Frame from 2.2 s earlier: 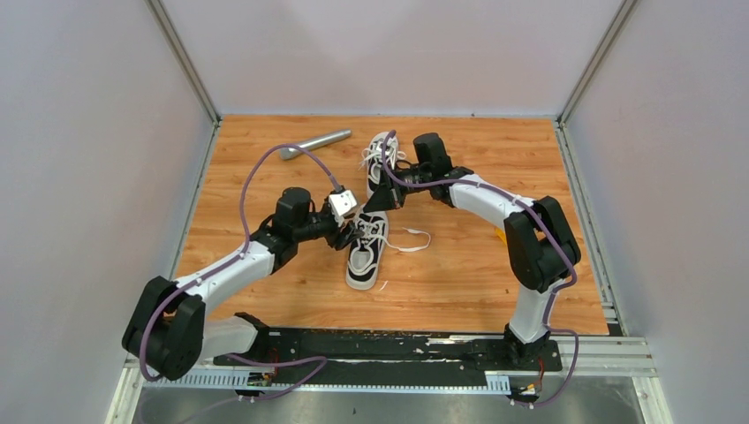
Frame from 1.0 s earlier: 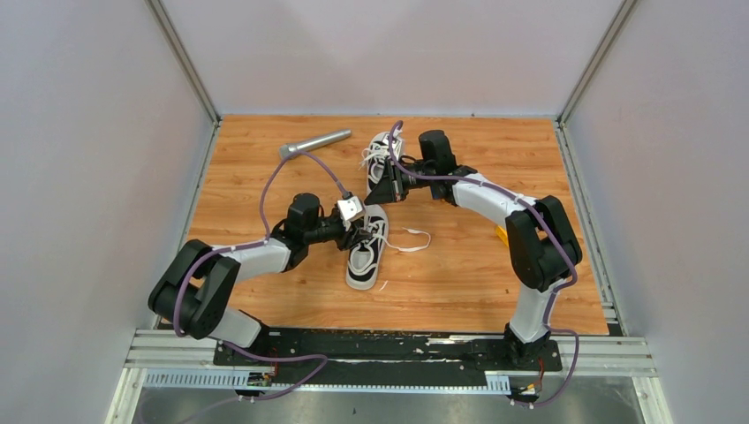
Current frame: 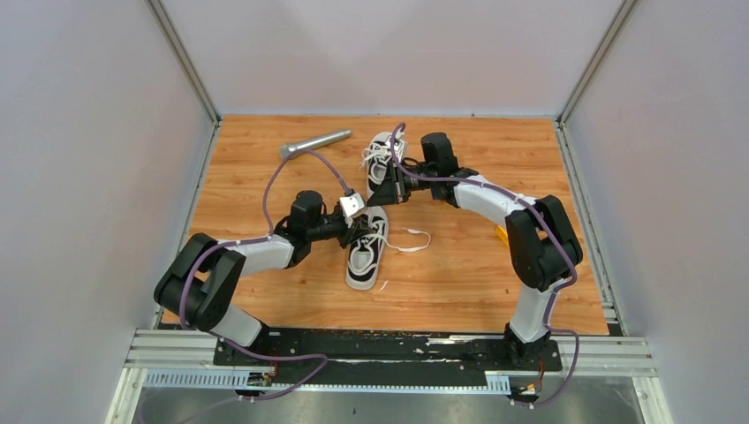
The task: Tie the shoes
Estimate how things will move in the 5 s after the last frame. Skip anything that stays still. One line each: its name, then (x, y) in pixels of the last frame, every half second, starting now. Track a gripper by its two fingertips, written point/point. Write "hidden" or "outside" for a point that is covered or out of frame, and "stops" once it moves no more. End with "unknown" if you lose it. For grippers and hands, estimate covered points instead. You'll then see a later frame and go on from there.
robot's right gripper: (368, 203)/(368, 203) (368, 203)/(368, 202) (404, 201)/(411, 195) (418, 227)/(425, 219) (418, 229)/(421, 224) (417, 230)/(418, 229) (395, 168)/(395, 167) (379, 182)/(379, 182) (360, 187)/(360, 186) (357, 216)/(357, 216) (355, 225)/(355, 225)

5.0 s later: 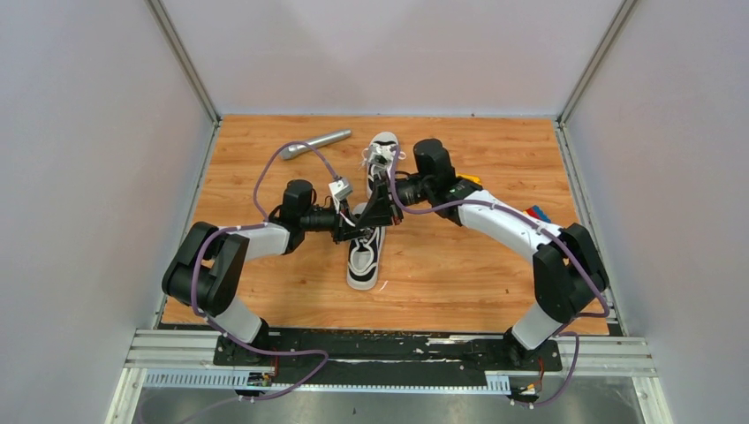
robot's right gripper: (355, 226)/(355, 225) (373, 231)/(373, 231) (382, 243)/(382, 242) (386, 260)/(386, 259) (388, 273)/(388, 272) (395, 252)/(392, 238) (383, 235)/(381, 223) (371, 230)/(367, 218) (365, 233)/(362, 225) (367, 230)/(366, 229) (369, 233)/(369, 231)

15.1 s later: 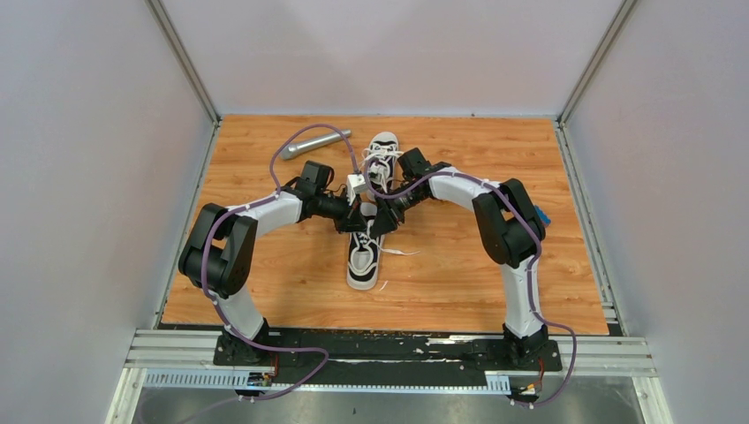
robot's right gripper: (370, 237)/(371, 234) (369, 237)/(369, 236) (371, 235)/(371, 235) (371, 234)/(372, 234) (372, 234)/(373, 233) (372, 232)/(373, 232) (372, 231)/(373, 231) (372, 227)/(379, 230) (370, 226)/(383, 228) (389, 209)/(397, 208) (383, 218)/(390, 213)

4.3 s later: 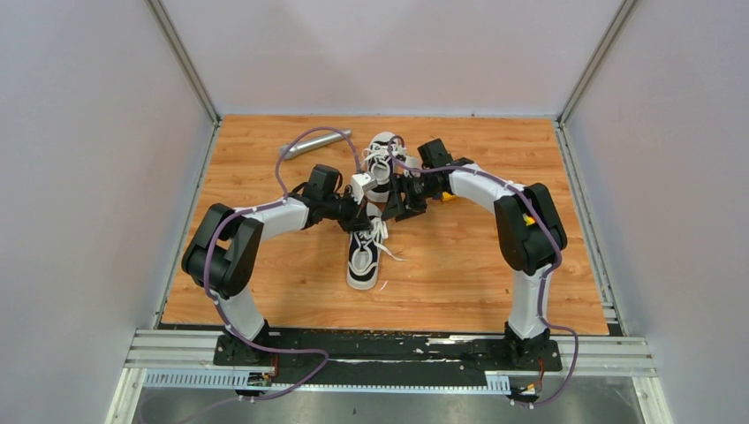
robot's left gripper: (373, 227)/(373, 227) (373, 227)/(373, 227) (373, 228)/(373, 228) (373, 228)/(373, 228) (373, 228)/(373, 228) (372, 226)/(372, 226) (370, 226)/(370, 226) (368, 226)/(369, 228) (354, 208)/(364, 218) (373, 212)/(384, 234) (378, 216)/(384, 234)
robot's right gripper: (383, 218)/(394, 219) (388, 207)/(395, 204) (381, 224)/(387, 218) (378, 229)/(384, 224) (374, 231)/(379, 225) stops

